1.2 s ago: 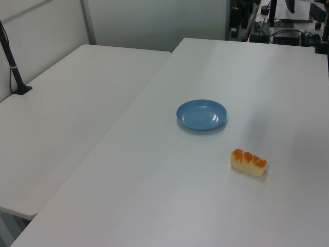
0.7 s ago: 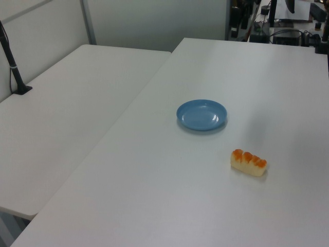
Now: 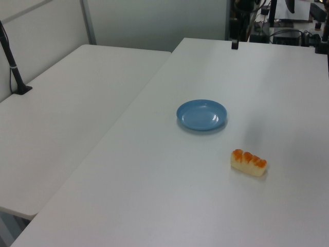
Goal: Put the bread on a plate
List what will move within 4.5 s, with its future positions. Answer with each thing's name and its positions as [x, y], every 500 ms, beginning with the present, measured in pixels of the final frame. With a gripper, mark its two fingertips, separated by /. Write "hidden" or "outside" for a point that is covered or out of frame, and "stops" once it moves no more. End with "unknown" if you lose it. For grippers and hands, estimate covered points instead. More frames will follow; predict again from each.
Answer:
bread roll with orange top: [249, 163] [249, 163] [249, 163] [249, 162] [241, 151] [224, 130] [207, 110] [198, 115] stops
gripper: [241, 43]/[235, 52] [253, 88]/[255, 101] [252, 134]/[251, 152] [247, 156]/[245, 174] [239, 152]/[237, 158] [220, 117]/[218, 120] [205, 108]/[201, 111] [201, 106]/[190, 115] [208, 83]/[195, 94] [233, 51]/[224, 62]

